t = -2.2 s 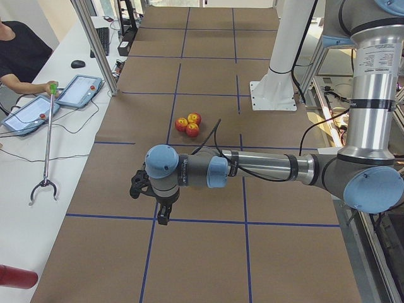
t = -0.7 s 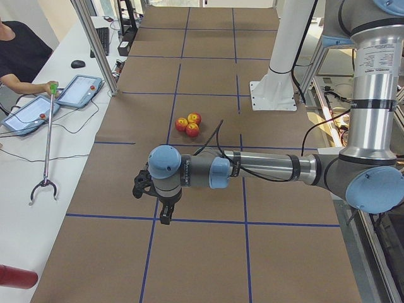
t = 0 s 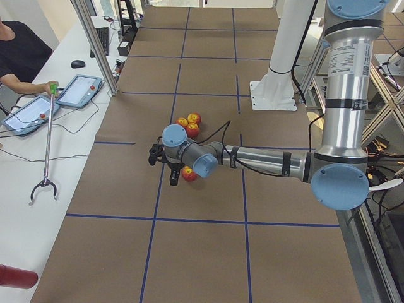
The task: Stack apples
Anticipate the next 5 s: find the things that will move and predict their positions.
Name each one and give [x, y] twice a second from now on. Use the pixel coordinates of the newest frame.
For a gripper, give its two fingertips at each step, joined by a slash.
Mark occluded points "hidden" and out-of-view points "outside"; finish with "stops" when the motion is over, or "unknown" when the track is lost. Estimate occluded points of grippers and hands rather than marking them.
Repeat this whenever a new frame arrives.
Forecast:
red-yellow apple: [189, 174] [189, 174] [189, 174] [188, 168] [184, 143] [183, 123] [188, 118] stops
robot's left gripper: [176, 182]/[180, 165] [182, 180]/[185, 164] [185, 181]/[188, 165] [187, 181]/[190, 167] [185, 162]/[188, 150] [182, 130]/[182, 118] [187, 123]/[188, 112] [187, 122]/[188, 112] [188, 123]/[189, 113] [188, 123]/[189, 112] [189, 122]/[189, 109]

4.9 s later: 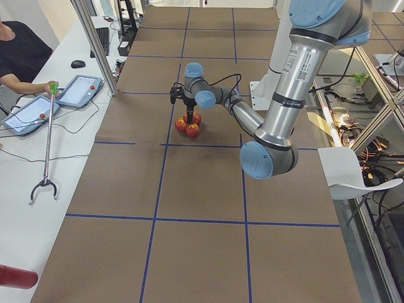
robot's left gripper: [188, 123]/[189, 110] [184, 115]/[186, 102] [174, 129]/[178, 115] [157, 191]/[165, 172] [160, 228]/[168, 204] [167, 226]/[173, 201] [169, 227]/[173, 203] stops

